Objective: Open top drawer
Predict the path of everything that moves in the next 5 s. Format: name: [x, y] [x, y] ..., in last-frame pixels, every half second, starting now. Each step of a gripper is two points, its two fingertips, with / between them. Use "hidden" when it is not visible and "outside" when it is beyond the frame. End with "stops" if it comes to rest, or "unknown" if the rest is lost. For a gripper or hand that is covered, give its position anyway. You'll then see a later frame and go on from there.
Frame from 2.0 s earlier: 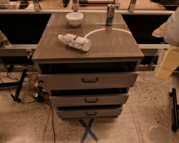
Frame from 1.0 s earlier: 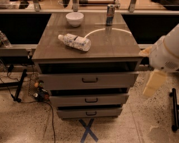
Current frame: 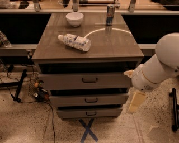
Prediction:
gray top drawer with black handle: [88, 77] [88, 77] [88, 77] [88, 77] [88, 77] [88, 78] [88, 79] [89, 81] [89, 82] [89, 84] [89, 88]
white robot gripper with tan fingers: [124, 73]/[130, 112] [119, 71]/[121, 107] [114, 66]/[113, 99] [112, 66]/[110, 95] [110, 69]/[108, 91] [110, 74]/[109, 86] [111, 77]/[110, 87] [111, 80]/[112, 90] [112, 81]/[112, 92] [113, 83]/[120, 109] [113, 91]/[127, 127]

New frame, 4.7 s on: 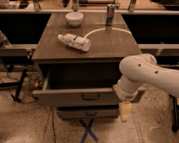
gray top drawer with black handle: [89, 85] [89, 90] [89, 91] [89, 91] [89, 91] [89, 91] [89, 91] [89, 91] [89, 91] [89, 93] [89, 96]
white robot gripper with tan fingers: [113, 87]/[124, 121] [113, 94]/[128, 130] [115, 93]/[133, 130] [118, 87]/[137, 126] [114, 85]/[129, 115] [107, 84]/[115, 100] [100, 83]/[101, 86] [103, 87]/[104, 90] [109, 92]/[110, 95] [114, 98]/[116, 101] [118, 104]/[120, 108]

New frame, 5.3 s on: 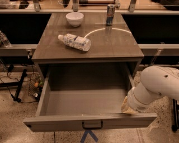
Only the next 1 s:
white robot gripper with tan fingers: [121, 109]/[123, 113] [123, 111]/[124, 115] [124, 113]/[126, 118]

